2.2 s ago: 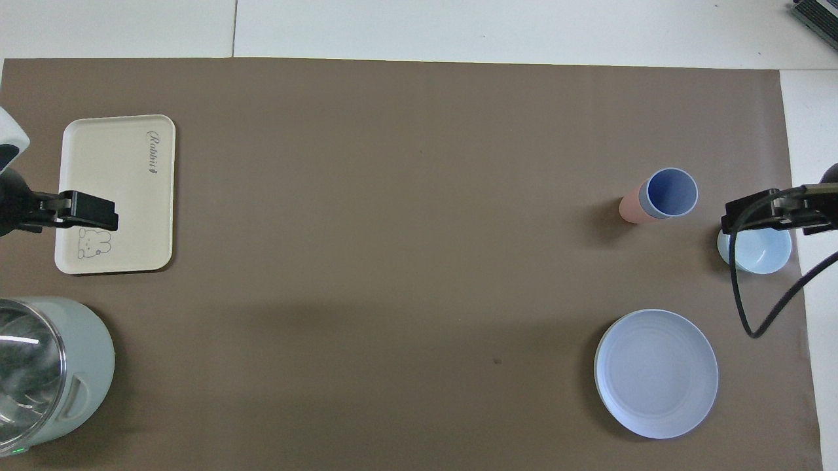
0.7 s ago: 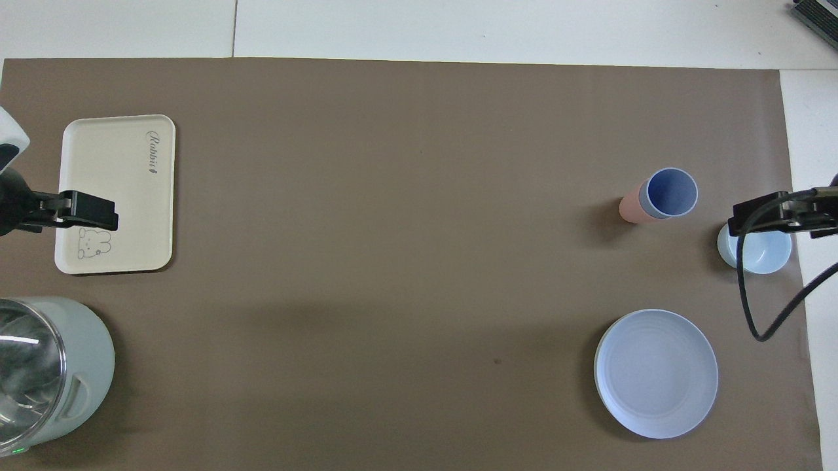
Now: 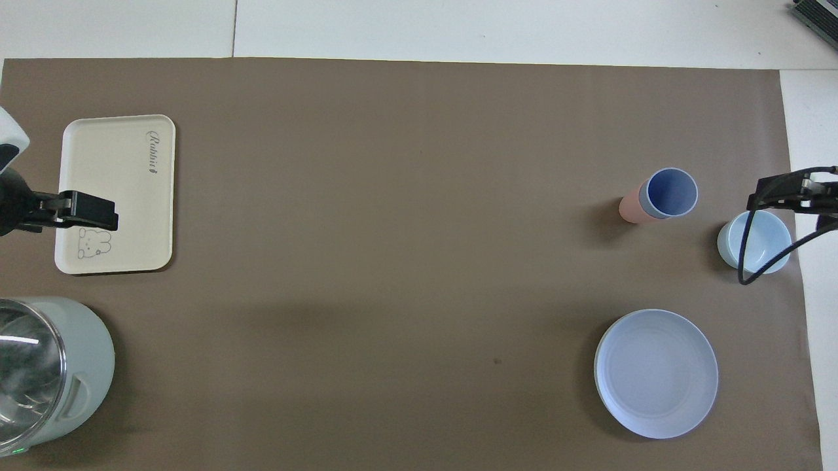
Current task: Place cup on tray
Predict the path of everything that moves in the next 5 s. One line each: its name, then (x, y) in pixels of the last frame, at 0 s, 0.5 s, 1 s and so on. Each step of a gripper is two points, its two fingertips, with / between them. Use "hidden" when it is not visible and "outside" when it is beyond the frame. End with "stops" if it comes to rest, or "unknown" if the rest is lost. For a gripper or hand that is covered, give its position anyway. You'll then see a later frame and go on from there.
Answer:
robot's right gripper: (819, 222)/(754, 204) (800, 213)/(753, 180) (774, 207)/(751, 157) (758, 209)/(752, 156) (743, 195)/(742, 143) (723, 200)/(722, 148) (708, 217)/(707, 169) (688, 222)/(680, 177) (675, 240)/(661, 196) (667, 231)/(656, 186) (650, 221)/(643, 177)

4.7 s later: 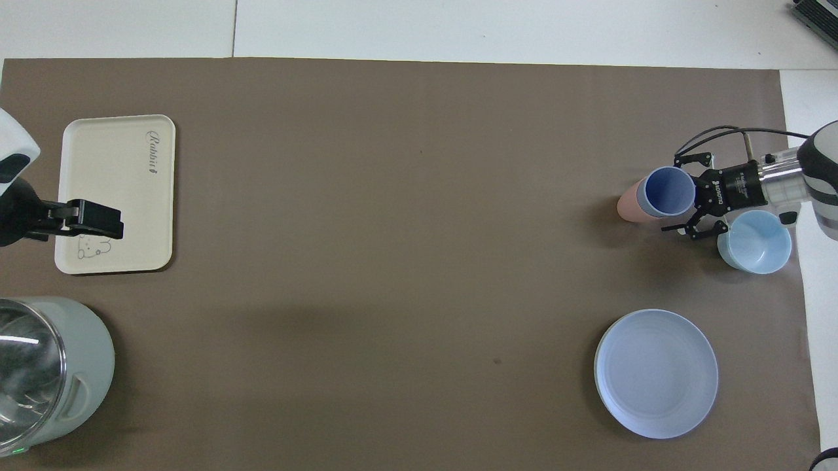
blue cup: (663, 194) (662, 194) (641, 196) (619, 197) (554, 201) (489, 210) (462, 213) (446, 211) (425, 205) (403, 196) (338, 177)
pink cup: (643, 201) (643, 201) (637, 200) (624, 200) (565, 203) (505, 210) (480, 215) (465, 214) (451, 211) (450, 211) (475, 201)
robot's left gripper: (115, 230)/(44, 232) (117, 230)/(46, 233) (119, 232)/(48, 234) (121, 238)/(51, 240) (209, 223)/(154, 240) (360, 226)/(311, 254) (422, 238)/(377, 266) (426, 213)/(390, 239) (421, 223)/(414, 228) (401, 217)/(399, 219) (306, 189)/(303, 191)
robot's right gripper: (662, 227)/(651, 182) (644, 222)/(638, 178) (629, 224)/(620, 180) (611, 225)/(600, 188) (557, 226)/(543, 185) (500, 241)/(482, 196) (474, 245)/(458, 197) (458, 245)/(444, 196) (451, 240)/(439, 190) (450, 240)/(438, 190) (461, 242)/(449, 192)

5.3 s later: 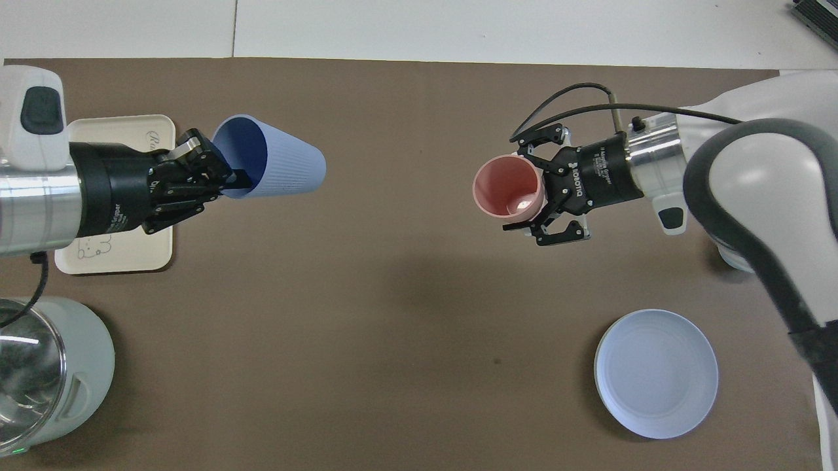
blue cup: (268, 158) (138, 180) (121, 189) (111, 196) stops
pink cup: (509, 188) (585, 182) (616, 181) (619, 181) (620, 184) (625, 184) stops
robot's left gripper: (241, 178)/(239, 180) (115, 189)/(113, 191) (95, 193)/(93, 194) (88, 199)/(86, 200) (95, 189)/(69, 195) (119, 183)/(65, 184) (173, 227)/(112, 220) (144, 226)/(74, 221) (135, 238)/(65, 233) stops
robot's right gripper: (505, 225)/(497, 175) (562, 212)/(558, 167) (595, 205)/(594, 166) (596, 204)/(596, 168) (598, 204)/(598, 168) (609, 211)/(609, 167) (638, 209)/(637, 165) (690, 213)/(679, 170) (735, 213)/(699, 179) (705, 213)/(644, 201) (750, 211)/(681, 198)

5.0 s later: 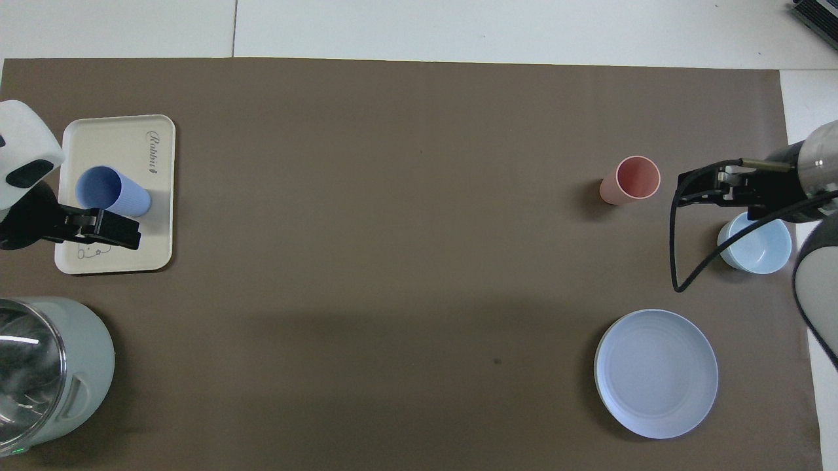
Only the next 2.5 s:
robot's right gripper: (746, 211)/(678, 199) (777, 215)/(705, 203) (780, 218)/(707, 207) (784, 221)/(710, 209) (792, 221)/(718, 208) (795, 226)/(721, 212)

